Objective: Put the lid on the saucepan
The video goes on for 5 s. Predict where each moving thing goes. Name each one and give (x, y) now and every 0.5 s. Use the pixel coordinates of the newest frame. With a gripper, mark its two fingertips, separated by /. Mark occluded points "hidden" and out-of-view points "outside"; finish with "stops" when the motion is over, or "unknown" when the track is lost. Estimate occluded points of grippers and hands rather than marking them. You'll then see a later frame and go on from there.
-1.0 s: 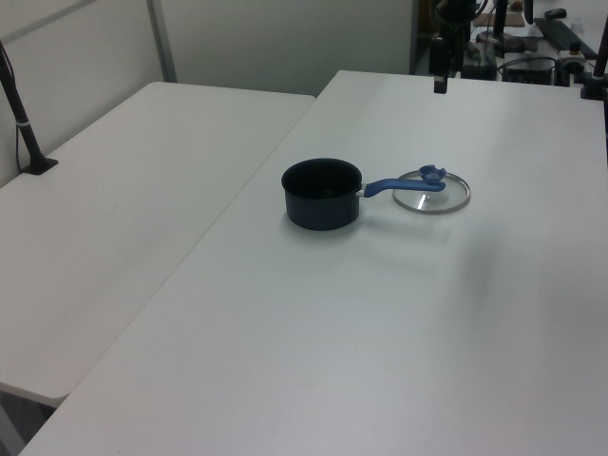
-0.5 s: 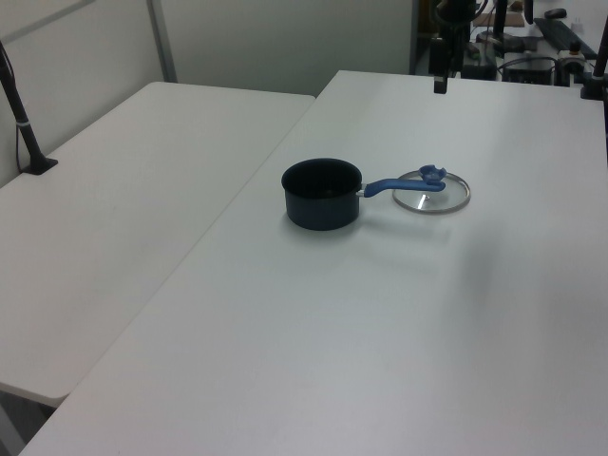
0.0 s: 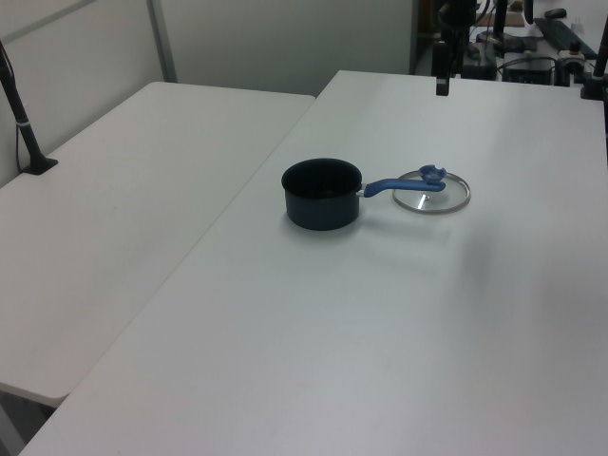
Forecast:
glass lid with blue knob: (431, 190) (431, 190) (431, 190) (430, 191) (426, 187) (410, 159) (359, 144) (325, 158) (326, 167) (324, 173) (324, 173)
gripper: (456, 75)/(443, 95) (466, 99)/(459, 119) (457, 134)/(442, 151) (441, 163)/(422, 179) (431, 180)/(419, 190) (419, 139)/(407, 148) (362, 131)/(352, 142) (330, 144)/(319, 155) (331, 153)/(320, 165) (334, 144)/(316, 163) (399, 103)/(382, 122)

